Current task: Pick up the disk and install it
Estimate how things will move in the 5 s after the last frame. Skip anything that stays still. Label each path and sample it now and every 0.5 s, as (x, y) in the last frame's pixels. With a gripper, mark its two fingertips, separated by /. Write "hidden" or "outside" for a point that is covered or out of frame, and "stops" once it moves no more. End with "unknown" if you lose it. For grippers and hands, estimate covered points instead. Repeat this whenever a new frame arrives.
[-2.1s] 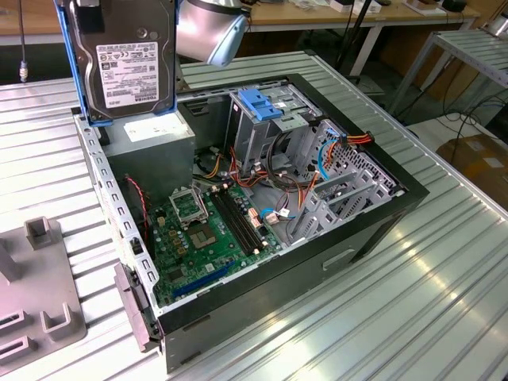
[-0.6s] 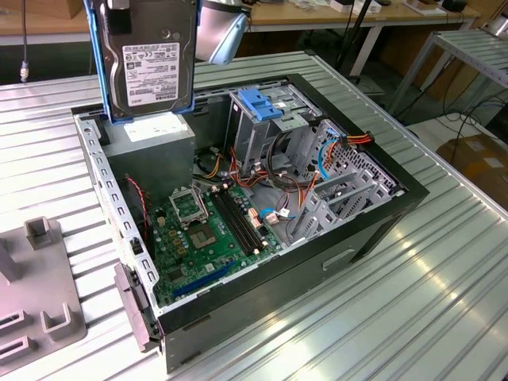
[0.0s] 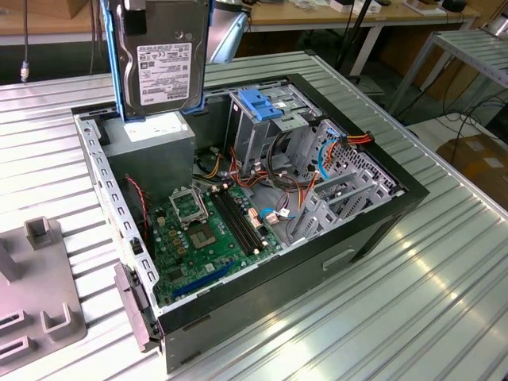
hard disk in blue caddy: (158, 52) (165, 55) (169, 57) (172, 59) (173, 60) (174, 61) (176, 63) (178, 66) (180, 68) (181, 70) (182, 72)
gripper: (128, 23)/(137, 35) (136, 27)/(144, 39) (142, 31)/(150, 43) (143, 31)/(151, 44) (143, 31)/(151, 44) (143, 32)/(152, 45) (145, 35)/(154, 48) (148, 39)/(157, 52) (149, 40)/(158, 54) (150, 42)/(160, 56) (151, 44)/(161, 57)

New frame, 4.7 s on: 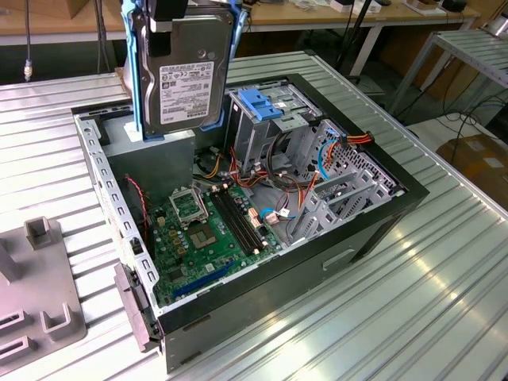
hard disk in blue caddy: (182, 71) (183, 72) (184, 75) (186, 77) (193, 79) (202, 81) (214, 83) (226, 84) (238, 85) (250, 85) (259, 84)
gripper: (151, 43)/(160, 56) (152, 44)/(161, 58) (153, 46)/(162, 60) (156, 48)/(165, 62) (159, 49)/(169, 63) (176, 61)/(187, 76) (198, 60)/(209, 74) (207, 59)/(219, 73) (216, 58)/(228, 71) (228, 57)/(240, 70) (238, 56)/(250, 68)

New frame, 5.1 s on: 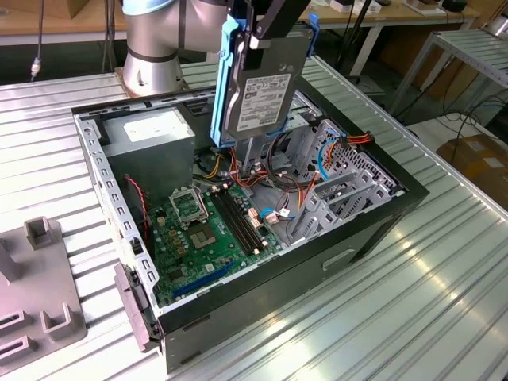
hard disk in blue caddy: (261, 83) (271, 84) (280, 86) (290, 96) (299, 107) (313, 114) (329, 119) (340, 127) (353, 131) (366, 132) (368, 135)
gripper: (239, 55)/(251, 68) (250, 55)/(262, 67) (260, 59)/(273, 72) (269, 69)/(282, 82) (279, 81)/(293, 95) (290, 90)/(304, 105) (310, 92)/(325, 106) (321, 101)/(336, 115) (338, 107)/(354, 121) (354, 108)/(369, 122) (358, 110)/(373, 123)

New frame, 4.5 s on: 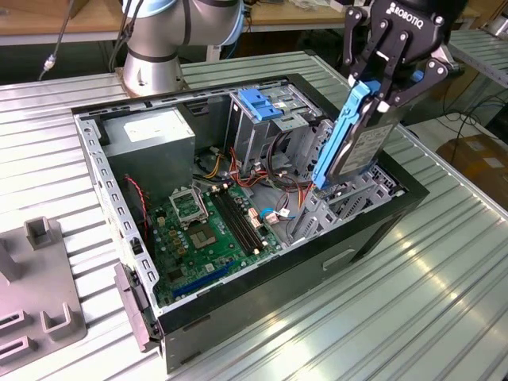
hard disk in blue caddy: (366, 132) (368, 135) (370, 137) (370, 140) (368, 143) (366, 145) (366, 146) (365, 146) (365, 147) (364, 149) (362, 151)
gripper: (354, 108)/(369, 122) (358, 110)/(373, 123) (359, 114)/(374, 127) (357, 119)/(372, 132) (355, 122)/(370, 135) (354, 124)/(369, 137) (354, 124)/(369, 137) (354, 124)/(369, 137) (354, 125)/(368, 138) (352, 127)/(367, 140) (351, 130)/(365, 143)

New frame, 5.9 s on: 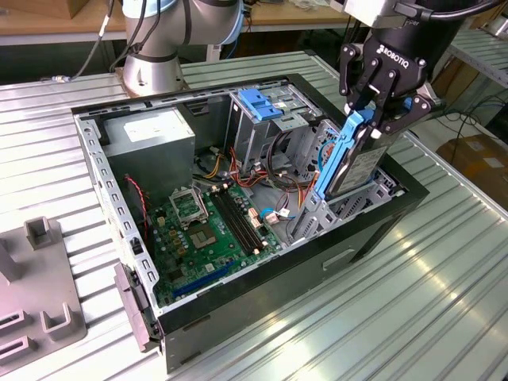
hard disk in blue caddy: (360, 154) (360, 154) (359, 155) (358, 157) (357, 159) (356, 161) (355, 162) (354, 164) (353, 166) stops
gripper: (350, 132)/(364, 145) (349, 133)/(363, 146) (349, 134)/(362, 147) (347, 136)/(361, 149) (346, 138)/(360, 151) (346, 140)/(359, 153) (345, 141)/(358, 154) (343, 144)/(357, 157) (342, 146)/(356, 158) stops

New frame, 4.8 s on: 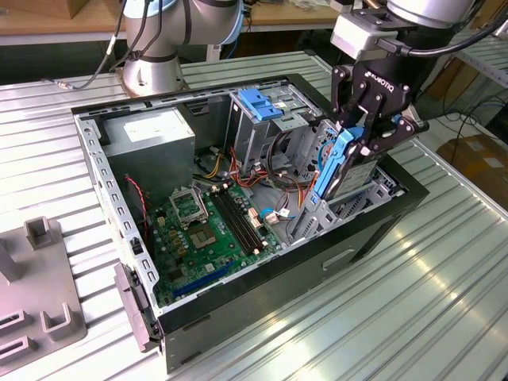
hard disk in blue caddy: (352, 167) (351, 168) (351, 169) (350, 170) (350, 170) (349, 172) (348, 174) (347, 175) (346, 177) stops
gripper: (341, 148)/(354, 161) (341, 149)/(353, 162) (340, 150)/(353, 163) (340, 150)/(353, 163) (340, 151)/(352, 163) (339, 152)/(351, 165) (338, 154)/(350, 167) (337, 156)/(349, 168) (336, 158)/(348, 171) stops

